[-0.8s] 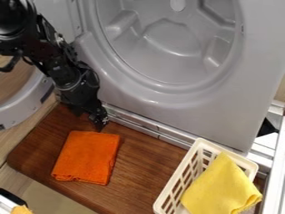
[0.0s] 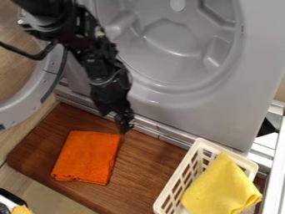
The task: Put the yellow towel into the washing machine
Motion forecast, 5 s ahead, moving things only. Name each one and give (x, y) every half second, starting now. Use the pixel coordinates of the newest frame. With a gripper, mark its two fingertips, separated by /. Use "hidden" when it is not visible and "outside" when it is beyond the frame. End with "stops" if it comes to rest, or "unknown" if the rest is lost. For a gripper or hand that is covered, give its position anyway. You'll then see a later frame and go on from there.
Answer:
yellow towel: (221, 190) (221, 190) (221, 190) (221, 190) (221, 190) (221, 190) (220, 190) (219, 188) (218, 180) (211, 151) (194, 114)
black robot gripper: (123, 134)/(104, 116) (164, 132)/(148, 109) (202, 134)/(189, 109) (210, 154)/(197, 127) (217, 173)/(205, 146) (214, 187)/(202, 161) (210, 189)/(201, 178) (208, 187)/(199, 181) (207, 177)/(197, 169) (200, 148)/(188, 138) (184, 115)/(170, 103)

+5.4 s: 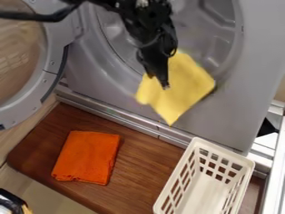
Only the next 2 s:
yellow towel: (175, 86) (174, 68) (175, 59) stops
black robot gripper: (165, 88)/(151, 78) (166, 64)/(154, 58) (167, 55)/(156, 52) (160, 58)/(147, 45) (154, 61)/(138, 38)

